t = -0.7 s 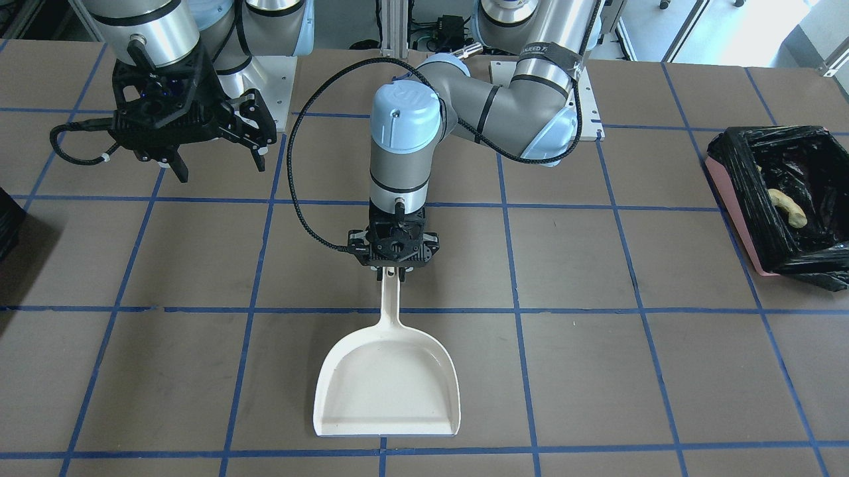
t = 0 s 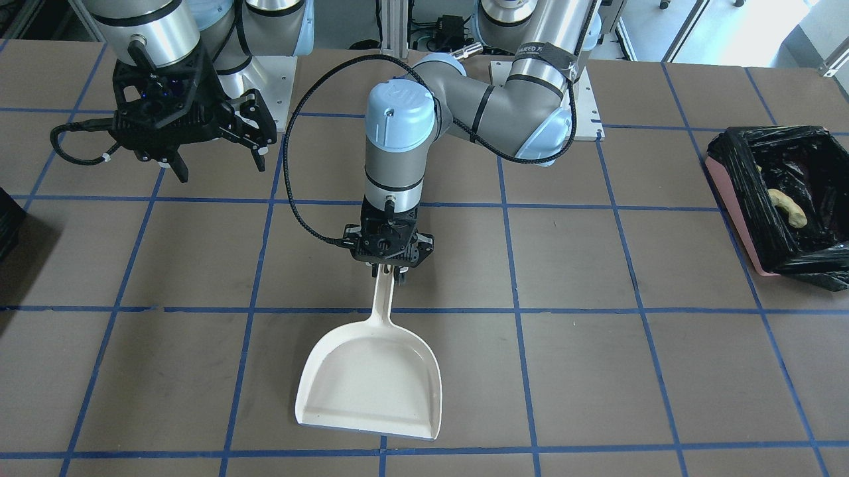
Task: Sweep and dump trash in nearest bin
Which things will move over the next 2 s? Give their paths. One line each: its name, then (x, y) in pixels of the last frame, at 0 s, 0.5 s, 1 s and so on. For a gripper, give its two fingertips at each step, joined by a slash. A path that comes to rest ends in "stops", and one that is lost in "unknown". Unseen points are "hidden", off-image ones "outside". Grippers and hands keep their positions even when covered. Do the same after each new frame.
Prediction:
robot's left gripper: (393, 274)/(374, 271) (412, 260)/(362, 253) (470, 255)/(415, 254) (593, 230)/(533, 229) (650, 191)/(587, 187)

